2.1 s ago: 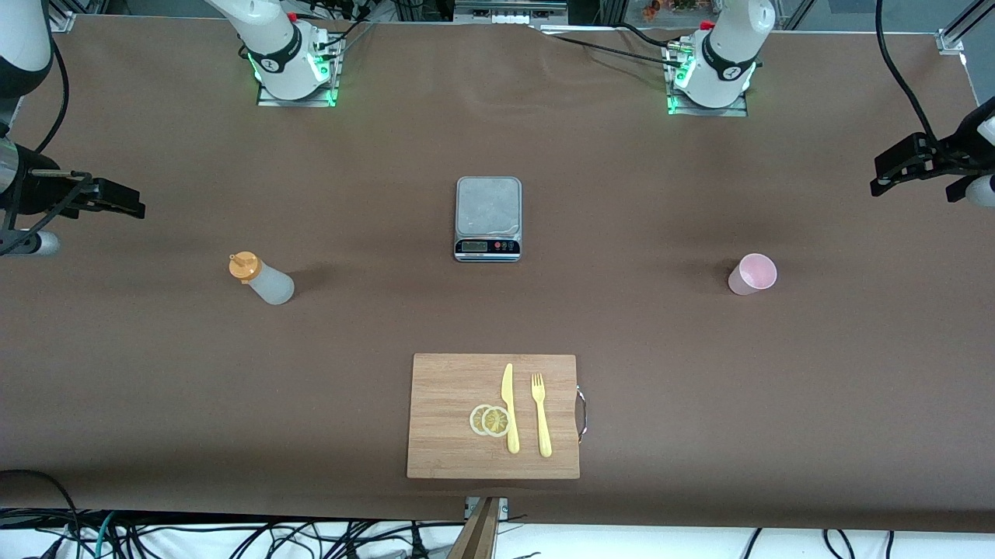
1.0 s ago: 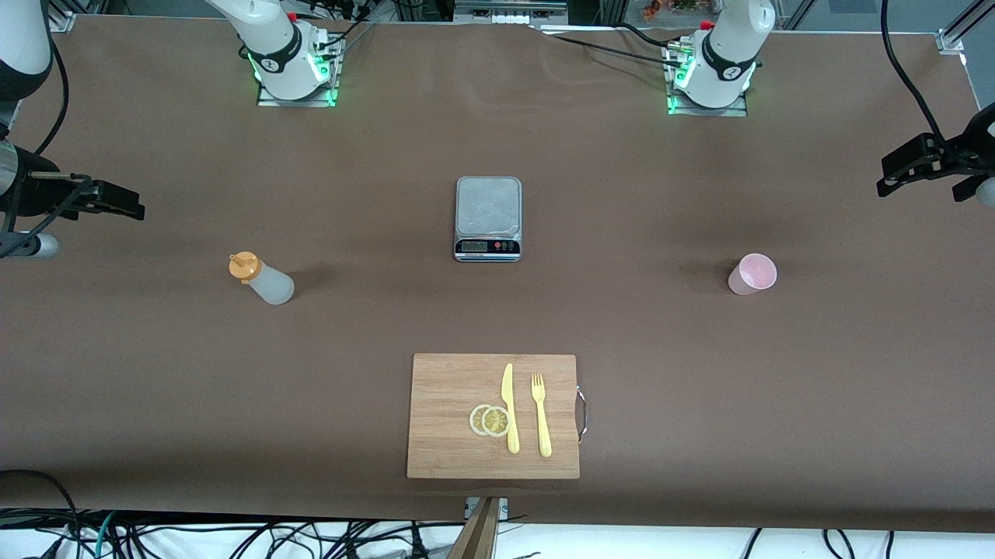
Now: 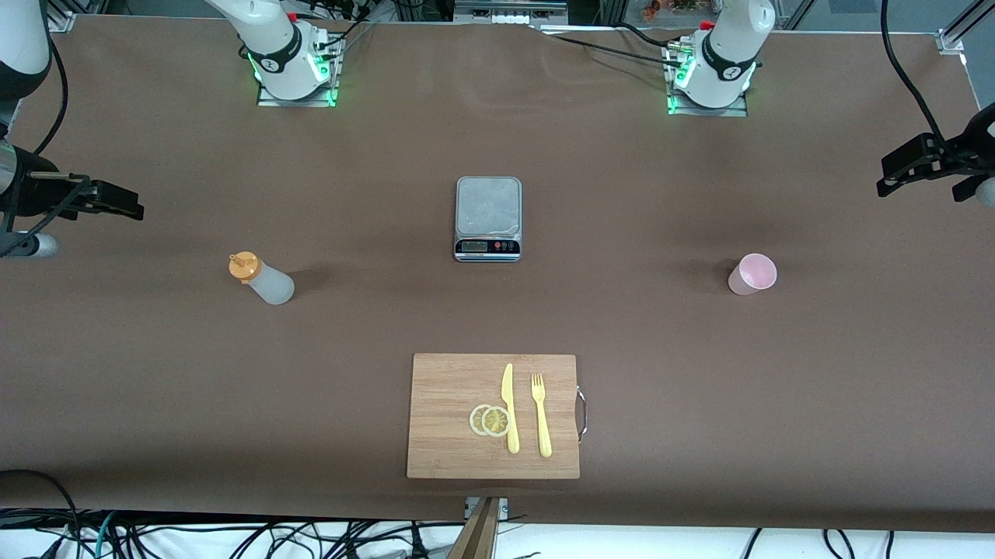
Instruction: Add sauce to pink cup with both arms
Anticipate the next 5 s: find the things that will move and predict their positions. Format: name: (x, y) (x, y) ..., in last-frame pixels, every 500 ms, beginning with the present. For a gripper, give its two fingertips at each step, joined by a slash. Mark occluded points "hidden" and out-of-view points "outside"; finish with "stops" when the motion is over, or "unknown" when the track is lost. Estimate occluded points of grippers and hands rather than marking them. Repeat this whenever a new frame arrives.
robot's left gripper: (883, 190)/(953, 193) (883, 190)/(953, 193) (883, 190)/(953, 193) (883, 190)/(953, 193) (883, 190)/(953, 193) (883, 190)/(953, 193) (878, 192)/(947, 196) (855, 212)/(919, 217) (852, 222)/(915, 225) (833, 251)/(890, 253) (797, 282)/(845, 283)

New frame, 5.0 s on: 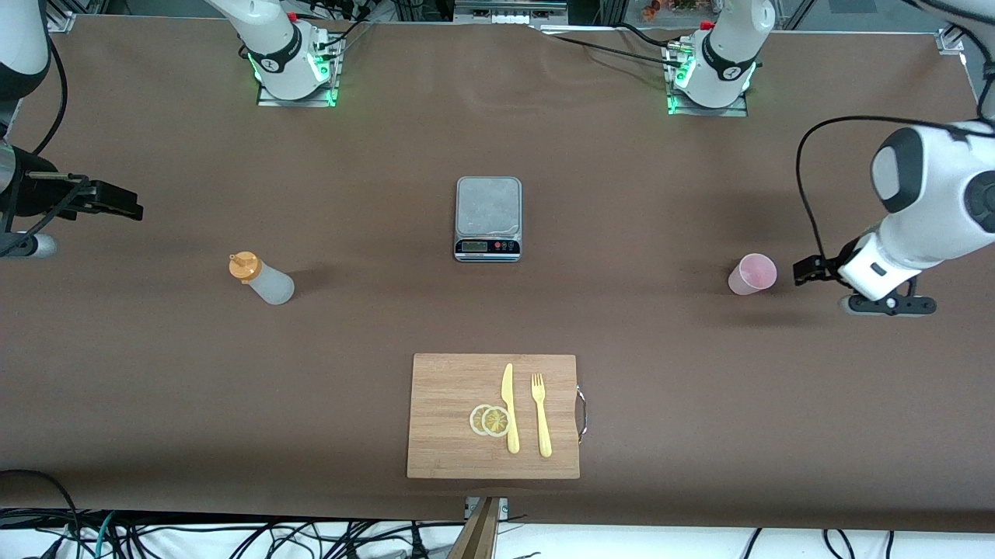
pink cup: (752, 275) (752, 275) (752, 275) (737, 272) (693, 266) (649, 258) (571, 222) (493, 186) (489, 192) stops
robot's left gripper: (800, 280)/(848, 282) (774, 286)/(819, 288) (752, 279)/(793, 281) (757, 280)/(778, 281) (747, 279)/(749, 279) (664, 262)/(665, 262) (562, 216)/(564, 216) (508, 189)/(510, 189) (502, 190)/(503, 190) (502, 198)/(504, 198) (489, 200)/(512, 199)

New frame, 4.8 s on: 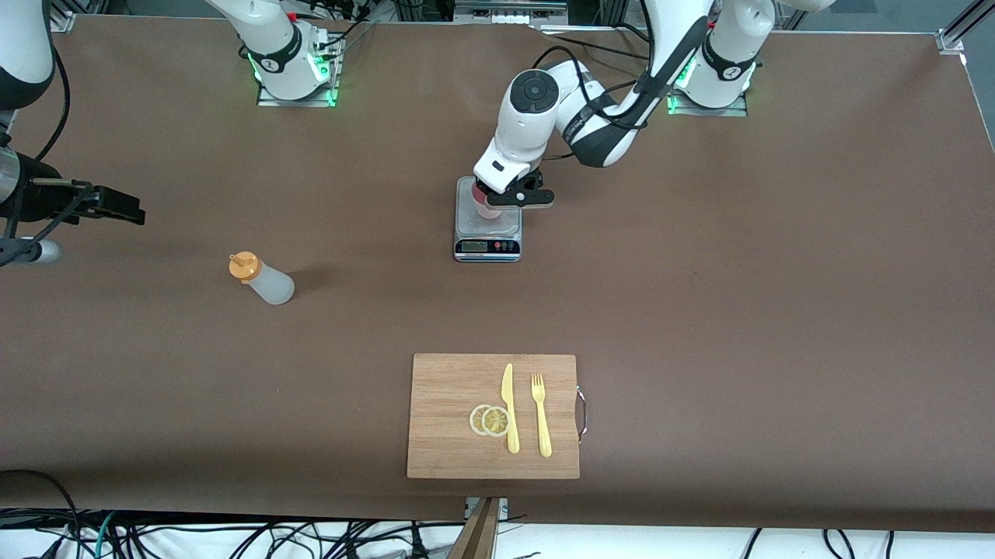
robot's left gripper: (498, 199)/(507, 198) (491, 207)/(529, 204) (572, 219)/(620, 216) (666, 214)/(720, 214) (765, 205)/(824, 208) (805, 208)/(866, 209) (821, 209)/(883, 209) (829, 210)/(892, 208) (830, 209)/(893, 206) (835, 212)/(899, 209) (830, 224)/(892, 219)
robot's right gripper: (79, 218)/(139, 219) (77, 221)/(137, 222) (74, 229)/(133, 231) (65, 258)/(118, 233) (122, 293)/(147, 251) (170, 311)/(178, 266) (210, 302)/(211, 257) (225, 289)/(225, 247) (242, 288)/(242, 246) (257, 294)/(258, 252) (272, 295)/(272, 254)

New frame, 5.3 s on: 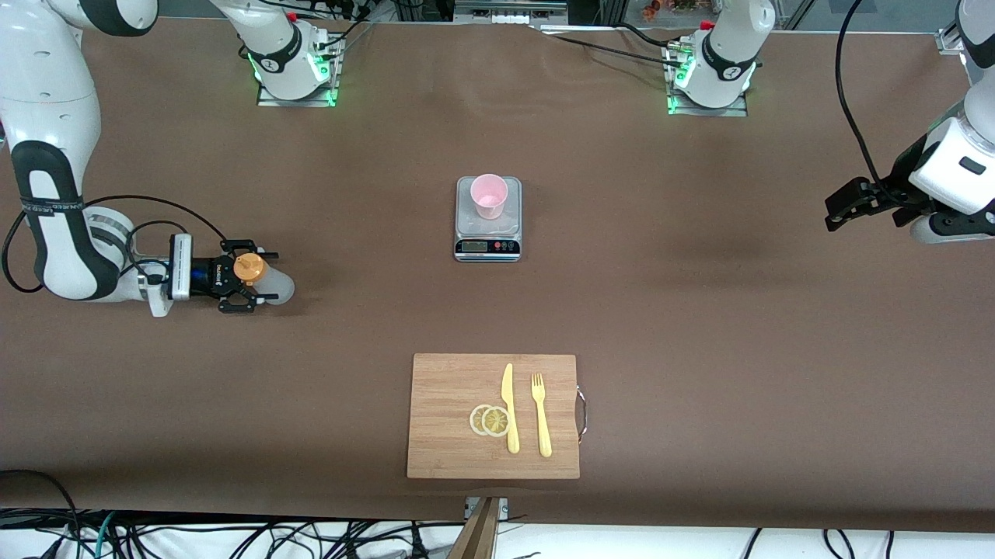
sauce bottle with orange cap: (266, 279) (265, 286) (261, 290) (273, 281) (302, 267) (343, 250) (389, 230) (410, 216) (424, 207) (425, 202) (426, 198)
robot's right gripper: (277, 295)/(277, 256) (287, 286)/(287, 274) (291, 297)/(290, 288) (289, 283)/(289, 272) (325, 271)/(324, 261) (371, 255)/(370, 244) (404, 240)/(402, 230) (423, 228)/(421, 219) (431, 217)/(428, 208) (428, 211)/(425, 202) (428, 204)/(425, 195)

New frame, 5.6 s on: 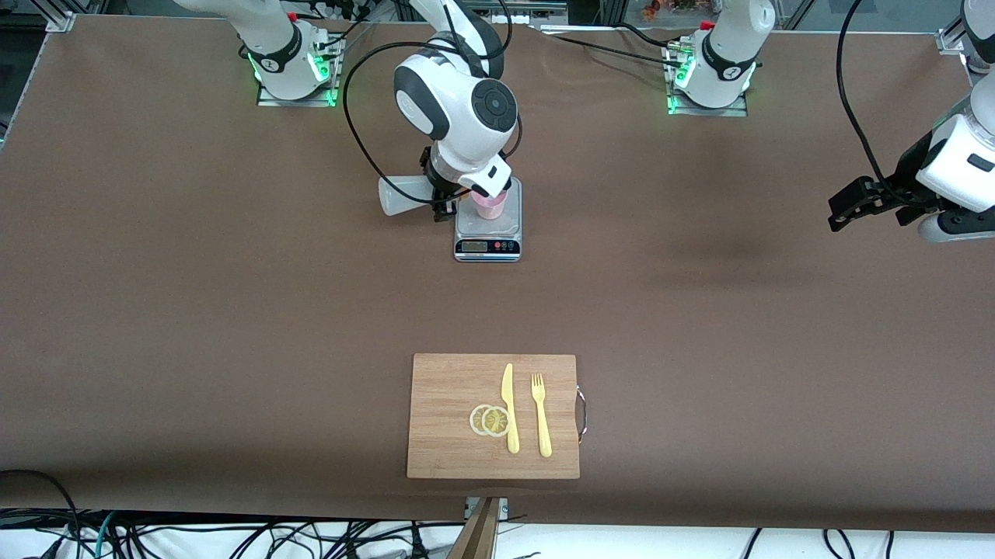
sauce bottle with orange cap: (428, 193) (424, 194) (421, 198) (421, 205) (411, 218) (372, 248) (328, 283) (299, 300) (280, 293) (268, 283) (279, 266)
robot's right gripper: (429, 203)/(426, 194) (426, 205)/(424, 196) (422, 209)/(420, 200) (426, 214)/(424, 205) (423, 228)/(421, 218) (394, 256)/(391, 246) (356, 290)/(354, 280) (326, 309)/(325, 299) (295, 298)/(295, 289) (292, 281)/(291, 271) (303, 261)/(302, 252)

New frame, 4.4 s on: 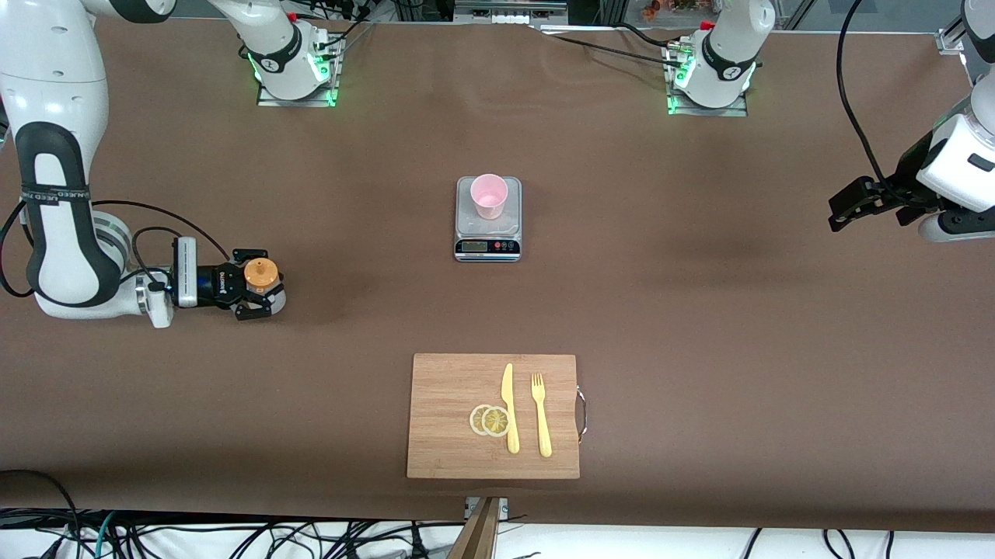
sauce bottle with orange cap: (266, 287) (276, 269) (285, 257) (288, 254) (291, 253) (289, 255) (283, 256) stops
robot's right gripper: (292, 285)/(291, 276) (300, 265)/(299, 255) (309, 250)/(308, 242) (310, 248)/(308, 240) (310, 255)/(306, 234) (301, 269)/(295, 230) (264, 280)/(260, 240) (230, 282)/(225, 240) (177, 298)/(172, 251) (187, 312)/(184, 266) (184, 295)/(197, 255)

